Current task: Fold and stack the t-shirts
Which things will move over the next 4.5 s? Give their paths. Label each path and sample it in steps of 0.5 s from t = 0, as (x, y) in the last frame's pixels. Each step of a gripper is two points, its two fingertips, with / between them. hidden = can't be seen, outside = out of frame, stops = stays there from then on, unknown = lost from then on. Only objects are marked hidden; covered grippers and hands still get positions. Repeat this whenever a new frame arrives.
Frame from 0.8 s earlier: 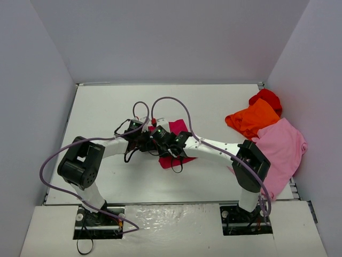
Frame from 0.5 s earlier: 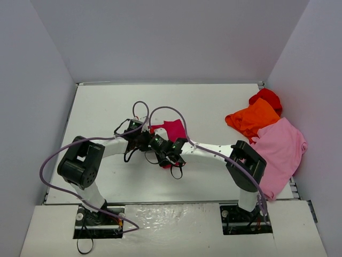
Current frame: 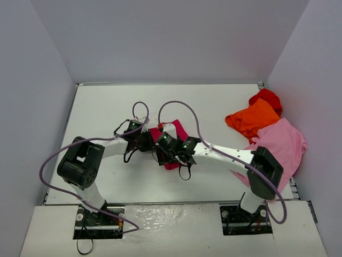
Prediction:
magenta t-shirt: (170, 143) (173, 145) (168, 141) (164, 139) (166, 141) (169, 143) (180, 142) stops
left gripper: (156, 147)/(156, 144) (145, 147)/(143, 143) (141, 144)/(140, 141) (142, 149)/(139, 146) (170, 142)/(168, 137) (177, 155)/(176, 152) (181, 160)/(180, 157) (185, 144)/(181, 137) (176, 140)/(172, 132) (169, 142)/(166, 135)
right gripper: (159, 163)/(160, 165) (178, 132)/(180, 134) (173, 136)/(174, 138) (168, 138)/(169, 140) (170, 141)/(172, 144) (174, 143)/(175, 145) (184, 143)/(185, 145) (188, 135)/(194, 138) (185, 137)/(194, 139) (183, 140)/(192, 142)

